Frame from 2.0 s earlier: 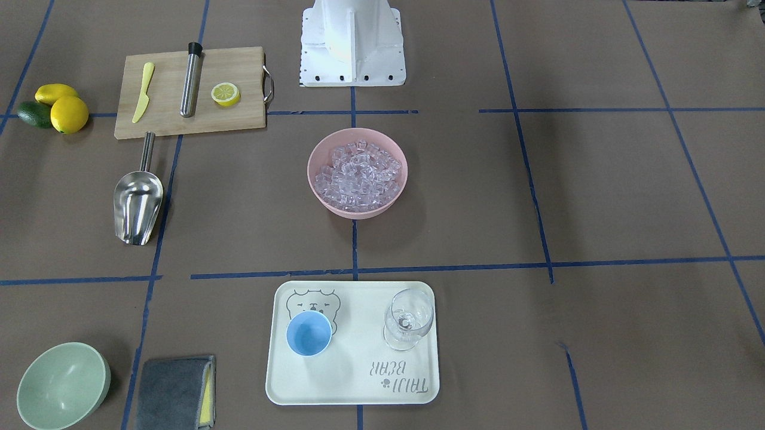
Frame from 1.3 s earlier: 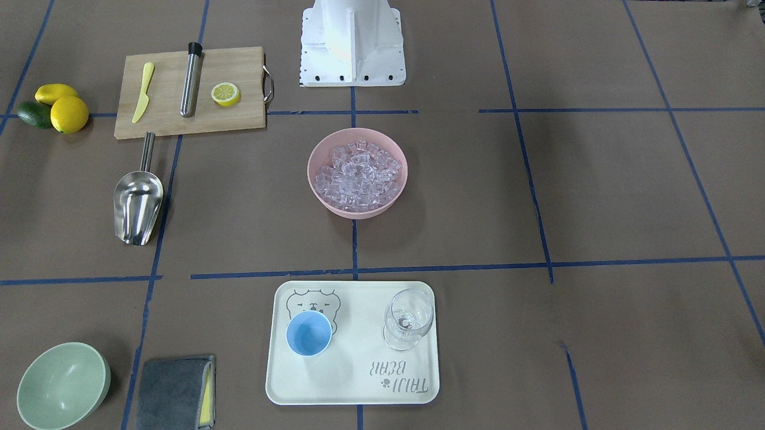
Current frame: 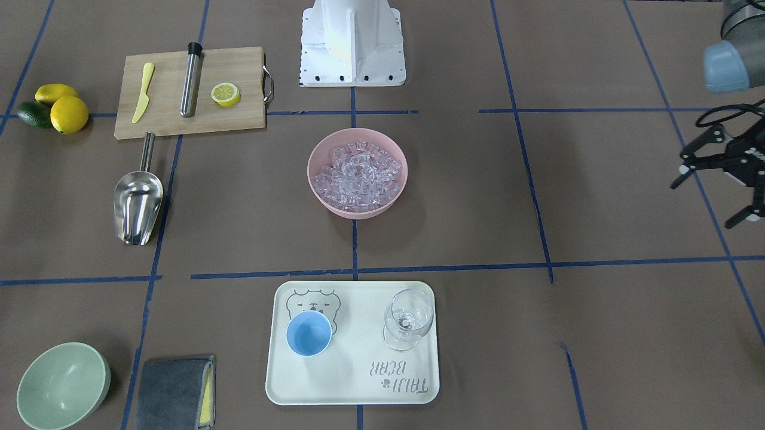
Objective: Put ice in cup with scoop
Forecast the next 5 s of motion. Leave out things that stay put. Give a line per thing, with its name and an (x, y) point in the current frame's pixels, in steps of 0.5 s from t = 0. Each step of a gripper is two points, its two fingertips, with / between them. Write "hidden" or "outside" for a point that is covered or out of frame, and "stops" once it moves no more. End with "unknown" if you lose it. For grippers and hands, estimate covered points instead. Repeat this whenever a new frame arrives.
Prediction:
metal scoop: (139, 197) (139, 197) (139, 197) (139, 197) (139, 197) (139, 197) (139, 197) (140, 197) (146, 195) (168, 177) (194, 158)
robot's left gripper: (727, 228)/(678, 192) (560, 205)/(537, 163) (470, 199)/(458, 162) (420, 197)/(412, 163) (412, 196)/(404, 161) stops
robot's right gripper: outside outside (9, 162)/outside (41, 148)/outside (96, 145)/(51, 148) (150, 148)/(110, 149) (169, 152)/(133, 152) (162, 151)/(147, 152) (158, 151)/(148, 152) (151, 143)/(141, 146) (159, 127)/(151, 134)

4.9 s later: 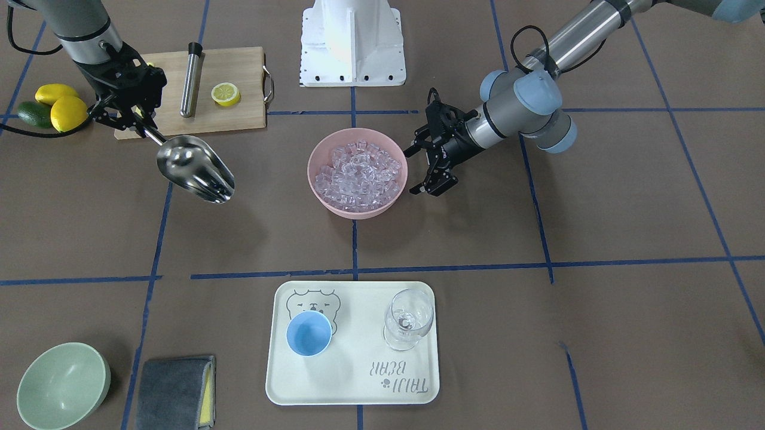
metal scoop: (188, 161) (241, 131) (272, 117) (288, 119) (305, 126) (319, 132) (324, 138) (331, 145) (337, 151) (340, 155) (341, 157)
robot's right gripper: (156, 129)/(147, 135) (201, 98)/(193, 105) (230, 74)/(222, 81) (257, 81)/(250, 87) (268, 81)/(262, 88) (280, 87)/(274, 94) (286, 93)/(280, 100) (298, 105)/(292, 112) (301, 117)/(296, 123) (296, 119)/(290, 125) (300, 128)/(294, 134)

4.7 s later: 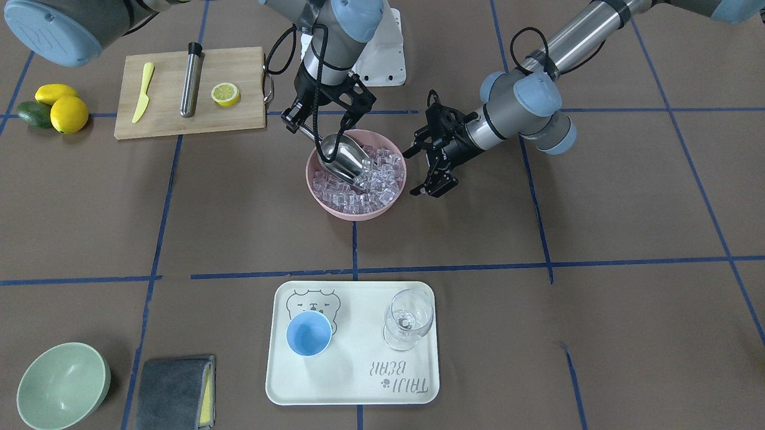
metal scoop: (341, 156) (341, 158) (342, 159) (340, 157) (337, 157) (304, 197) (272, 238) (248, 270) (255, 275) (263, 279) (258, 274)
clear ice cubes: (368, 180) (369, 179) (370, 178) (366, 175) (358, 174) (320, 214) (283, 254) (258, 289) (278, 306) (298, 322) (312, 332)
robot's right gripper: (297, 124)/(292, 130) (299, 128)/(293, 134) (302, 133)/(296, 139) (303, 131)/(296, 137) (298, 128)/(290, 134) (264, 164)/(254, 169) (225, 204)/(213, 209) (223, 212)/(212, 217) (224, 213)/(213, 219) (221, 212)/(210, 220) (211, 207)/(200, 215)

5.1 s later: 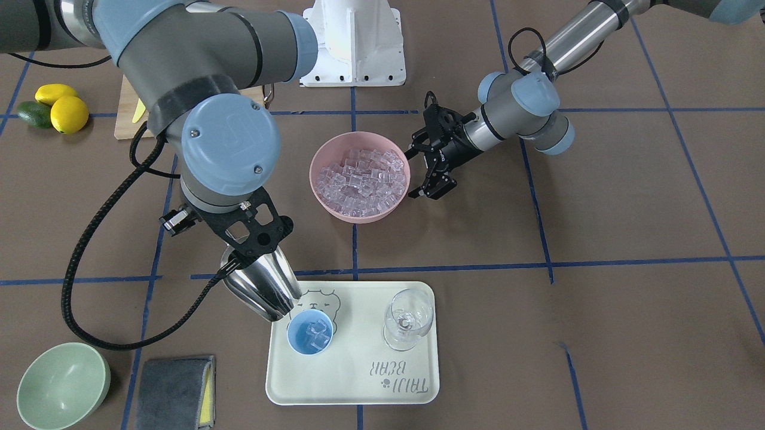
metal scoop: (257, 274) (215, 253) (174, 233) (132, 212) (127, 202) (126, 192) (132, 192) (138, 193) stops
robot's left gripper: (408, 198)/(399, 163) (408, 198)/(399, 163) (408, 198)/(399, 163) (408, 198)/(399, 163) (408, 199)/(399, 164) (410, 201)/(401, 167) (410, 202)/(401, 167) (412, 202)/(402, 168) (422, 209)/(411, 174) (477, 249)/(458, 213) (636, 293)/(596, 253)
robot's right gripper: (211, 207)/(200, 215) (210, 205)/(197, 212) (186, 187)/(171, 190) (149, 142)/(135, 142) (152, 145)/(140, 144) (147, 143)/(137, 143) (153, 144)/(143, 143) (171, 149)/(143, 149) (168, 158)/(124, 160) (81, 164)/(29, 173) outside

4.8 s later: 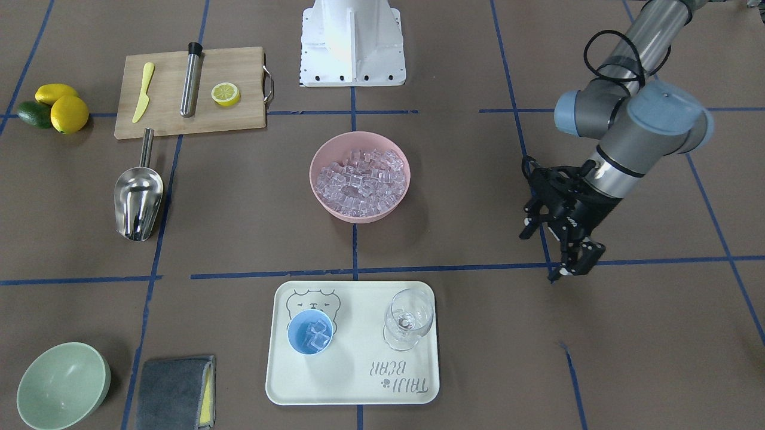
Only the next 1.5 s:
robot's left gripper: (549, 280)/(522, 243) outside/(729, 247) outside outside

